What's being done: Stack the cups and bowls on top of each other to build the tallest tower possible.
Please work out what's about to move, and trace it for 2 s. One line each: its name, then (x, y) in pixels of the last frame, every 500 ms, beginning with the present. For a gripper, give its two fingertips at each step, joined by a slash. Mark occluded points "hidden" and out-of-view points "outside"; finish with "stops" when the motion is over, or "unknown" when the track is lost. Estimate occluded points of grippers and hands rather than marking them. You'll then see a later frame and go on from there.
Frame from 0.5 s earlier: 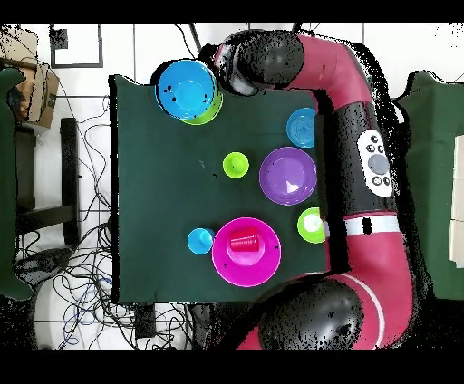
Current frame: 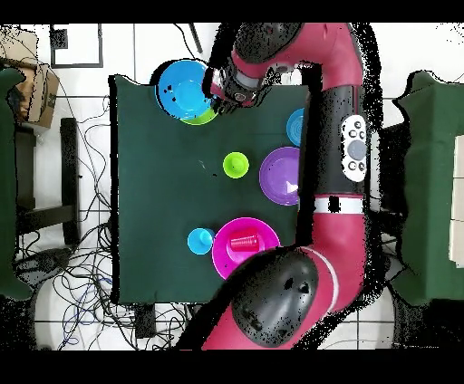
gripper: (219, 113)/(219, 113) (224, 126)/(224, 126) (226, 118)/(226, 118) (240, 118)/(240, 118) (250, 111)/(250, 111)

